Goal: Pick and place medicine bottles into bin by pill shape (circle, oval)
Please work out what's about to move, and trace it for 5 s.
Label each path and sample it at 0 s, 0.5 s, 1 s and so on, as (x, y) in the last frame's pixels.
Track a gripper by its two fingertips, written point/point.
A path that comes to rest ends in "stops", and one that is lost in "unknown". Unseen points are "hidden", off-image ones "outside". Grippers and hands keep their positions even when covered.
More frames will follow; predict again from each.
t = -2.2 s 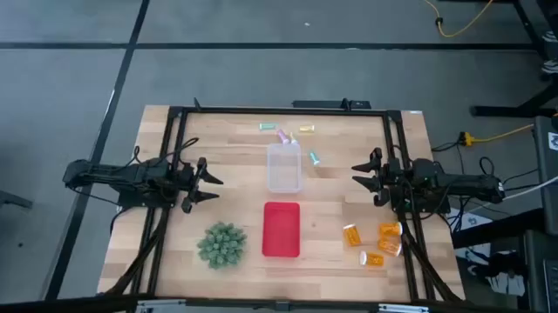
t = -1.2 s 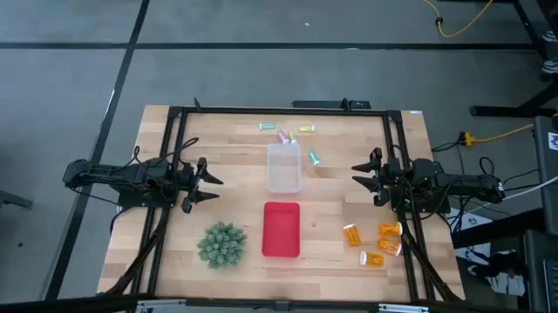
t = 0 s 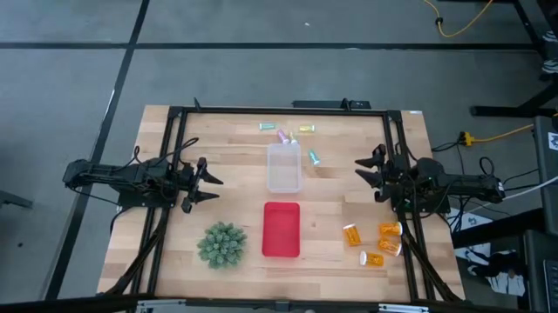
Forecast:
robot's left gripper: (224, 184)/(220, 196) (224, 183)/(221, 195) (224, 179)/(222, 190) (221, 161)/(221, 173) (216, 155)/(216, 167) (217, 153)/(216, 165) (240, 135)/(246, 145) (251, 118)/(259, 126) (259, 109)/(267, 115) (264, 117)/(270, 124) (263, 121)/(268, 128)
robot's right gripper: (356, 169)/(355, 161) (357, 167)/(356, 160) (359, 165)/(358, 156) (350, 159)/(351, 149) (333, 161)/(334, 152) (339, 160)/(341, 153) (339, 157)/(342, 149) stops

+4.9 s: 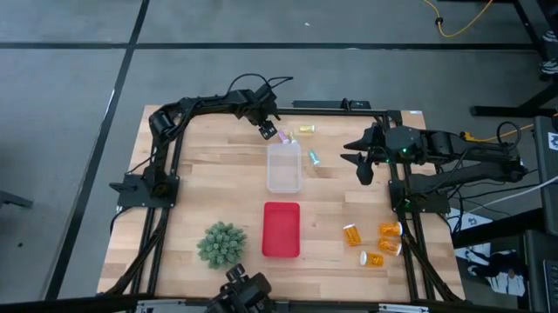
robot's left gripper: (264, 121)/(269, 129) (261, 124)/(266, 132) (261, 129)/(266, 136) (263, 130)/(265, 133) (269, 131)/(272, 136) (273, 180)/(273, 185) (276, 194)/(277, 200) (278, 167)/(280, 172) (279, 160)/(281, 168) (278, 158)/(281, 167) (265, 156)/(268, 165)

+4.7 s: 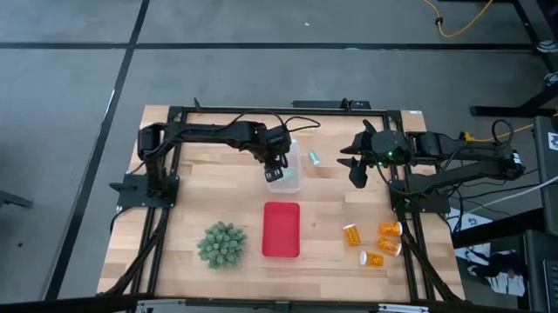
robot's left gripper: (275, 158)/(277, 166) (256, 156)/(259, 164) (246, 156)/(247, 165) (242, 149)/(244, 157) (242, 149)/(244, 158) (244, 154)/(246, 163) (245, 156)/(247, 165) stops
robot's right gripper: (338, 161)/(341, 152) (338, 161)/(341, 152) (336, 159)/(340, 151) (340, 164)/(343, 157) (348, 198)/(353, 192) (350, 219)/(356, 214) (348, 224)/(355, 219) (345, 229)/(357, 220) (346, 241)/(358, 233) (349, 242)/(361, 234) (350, 238)/(359, 232)

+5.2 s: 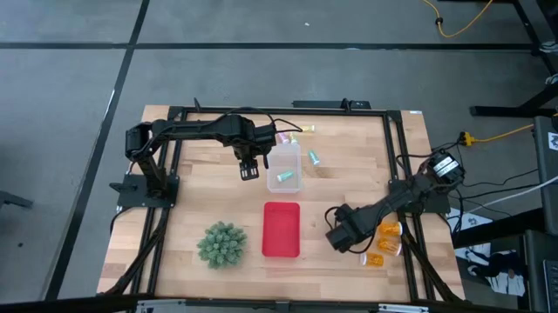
robot's left gripper: (248, 155)/(250, 165) (248, 156)/(250, 165) (248, 155)/(250, 165) (251, 155)/(253, 164) (251, 155)/(253, 164) (252, 155)/(253, 164) (255, 154)/(257, 163) (255, 154)/(257, 163) (259, 153)/(261, 162) stops
robot's right gripper: (353, 235)/(361, 229) (330, 211)/(336, 203) (286, 225)/(287, 215) (283, 226)/(284, 215) (283, 224)/(284, 210) (305, 215)/(307, 201) (353, 215)/(359, 202) (370, 241)/(378, 228) (373, 265)/(379, 251) stops

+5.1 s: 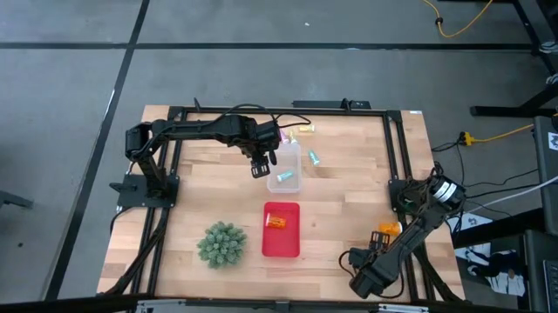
orange pill bottle: hidden hidden hidden (332, 201) (285, 231) (280, 233) (276, 241) stops
robot's right gripper: (375, 267)/(378, 253) (374, 264)/(376, 253) (362, 230)/(366, 221) (329, 194)/(336, 186) (282, 238)/(281, 226) (282, 241)/(281, 227) (287, 233)/(286, 219) (341, 213)/(344, 200) (387, 228)/(394, 217) (388, 249)/(395, 239) (390, 249)/(398, 240)

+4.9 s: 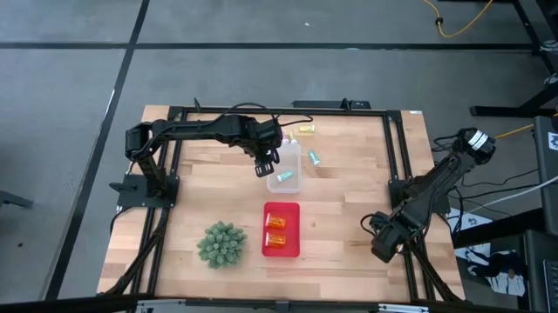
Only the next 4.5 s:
orange pill bottle: hidden hidden hidden hidden hidden (297, 219) (290, 225) (285, 232) stops
robot's right gripper: (389, 250)/(397, 241) (387, 252)/(395, 244) (378, 251)/(386, 243) (357, 251)/(363, 243) (312, 223)/(315, 214) (292, 224)/(294, 215) (289, 227)/(288, 215) (290, 228)/(289, 215) (321, 228)/(321, 216) (376, 223)/(383, 211)

